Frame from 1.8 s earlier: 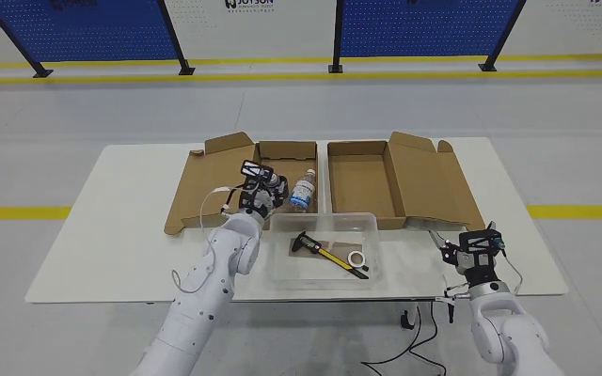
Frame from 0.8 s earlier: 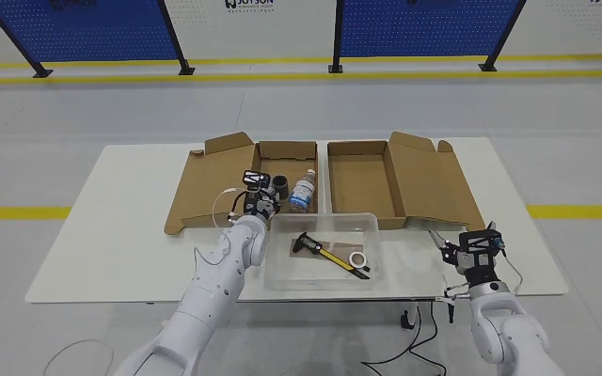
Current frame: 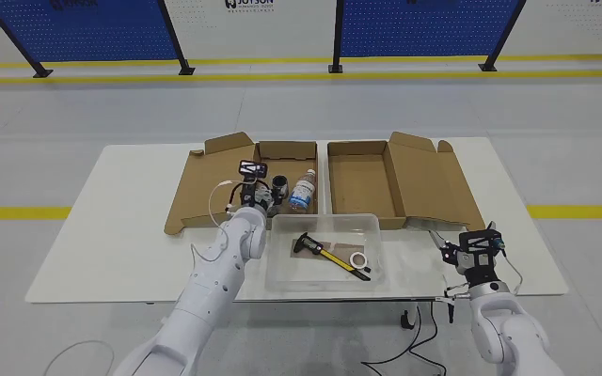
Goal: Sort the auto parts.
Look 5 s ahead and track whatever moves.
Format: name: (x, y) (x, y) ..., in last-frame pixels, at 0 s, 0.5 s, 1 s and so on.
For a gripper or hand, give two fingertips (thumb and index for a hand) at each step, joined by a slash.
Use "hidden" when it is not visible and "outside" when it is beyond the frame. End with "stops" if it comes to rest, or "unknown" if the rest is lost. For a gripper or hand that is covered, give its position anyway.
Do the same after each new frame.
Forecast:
robot's left gripper: (243, 180)/(288, 187) (230, 160)/(281, 172) (204, 180)/(262, 191) (198, 207)/(259, 219) (196, 216)/(257, 225) stops
robot's right gripper: (430, 231)/(492, 223) (430, 231)/(492, 223) (430, 231)/(492, 223) (430, 231)/(492, 223) (430, 231)/(492, 223) (418, 224)/(477, 213) (363, 216)/(409, 190) (327, 246)/(363, 213) (340, 267)/(368, 228) (340, 267)/(369, 228) (339, 265)/(358, 219)

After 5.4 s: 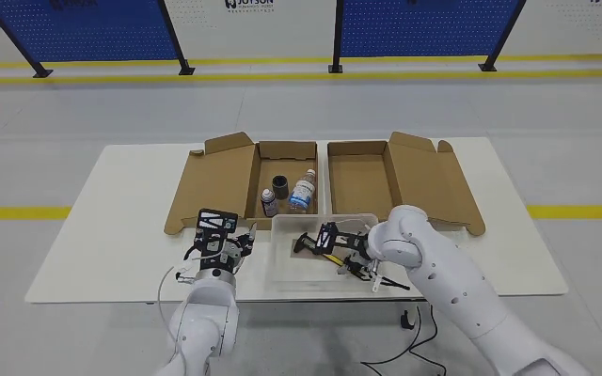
white tape roll: hidden hidden (358, 260) (354, 262) (348, 263) (341, 258) (335, 247) (329, 236) (330, 228) (331, 220) (353, 200)
black and yellow caliper: (327, 256) (327, 256) (327, 256) (324, 257) (318, 259) (314, 260) stops
robot's right gripper: (340, 274)/(351, 237) (354, 263)/(361, 239) (356, 263)/(362, 241) (353, 266)/(359, 246) (344, 268)/(351, 249) (344, 265)/(348, 252) (343, 251)/(343, 250) (331, 229)/(332, 228) (330, 224)/(331, 224) (331, 215)/(332, 215) (362, 179)/(363, 179)

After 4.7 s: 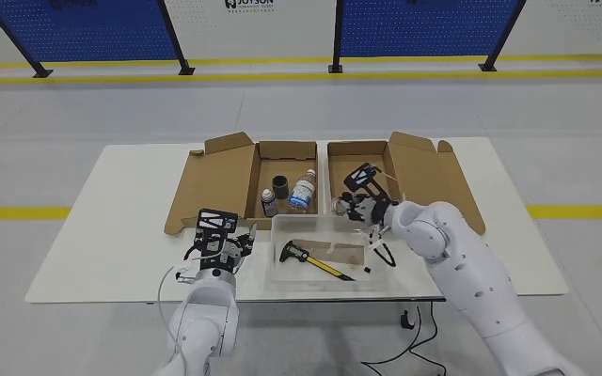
white tape roll: (340, 206) (361, 196) (376, 193) (382, 197) stops
robot's left gripper: (195, 216)/(257, 225) (195, 216)/(257, 225) (196, 216)/(257, 225) (196, 216)/(257, 225) (196, 216)/(257, 225) (195, 215)/(257, 224) (157, 209)/(223, 213) (136, 209)/(205, 209) stops
robot's right gripper: (342, 201)/(342, 200) (373, 177)/(374, 177) (385, 190)/(386, 190) (382, 195)/(392, 190) (373, 176)/(388, 168) (355, 189)/(371, 176) (316, 232)/(333, 213) (298, 261)/(321, 233) (294, 268)/(319, 237) (293, 270)/(315, 239) (298, 264)/(311, 244)

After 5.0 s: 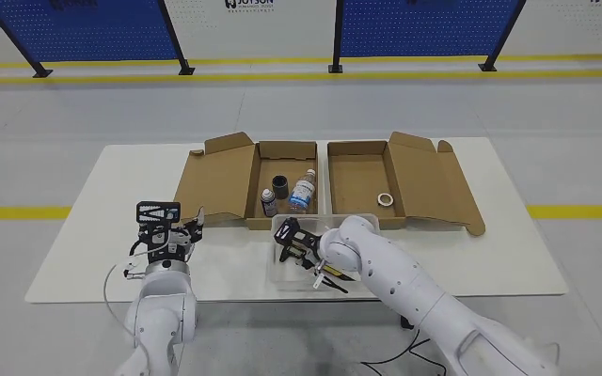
black and yellow caliper: (312, 260) (312, 260) (314, 260) (319, 257) (321, 248) (320, 243) (319, 239) (325, 228) (361, 193) (391, 166) (385, 175)
robot's right gripper: (298, 264)/(311, 244) (300, 267)/(311, 247) (306, 260)/(310, 252) (309, 255)/(313, 247) (311, 242)/(317, 235) (308, 232)/(314, 227) (310, 229)/(316, 225) (314, 218)/(321, 213) (352, 176)/(359, 173) (386, 157)/(394, 157) (381, 165)/(389, 166)

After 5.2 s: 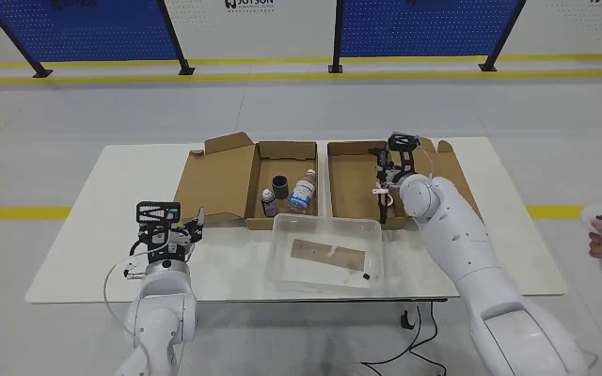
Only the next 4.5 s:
black and yellow caliper: (383, 179) (386, 171) (381, 180) (378, 185) (378, 194) stops
white handheld controller: (597, 227) (595, 223) (585, 230) (586, 230) (595, 227) hidden hidden hidden hidden hidden
human hand: (593, 221)/(590, 235) (587, 211)/(584, 226) (570, 217)/(570, 231) (572, 219)/(572, 234) (587, 218)/(583, 232) outside outside outside outside outside
robot's right gripper: (380, 168)/(387, 169) (383, 160)/(390, 161) (378, 169)/(386, 170) (367, 170)/(388, 171) (355, 159)/(395, 161) (357, 139)/(397, 136) (392, 150)/(440, 149) (408, 175)/(464, 171) (396, 175)/(453, 166) (396, 175)/(453, 166)

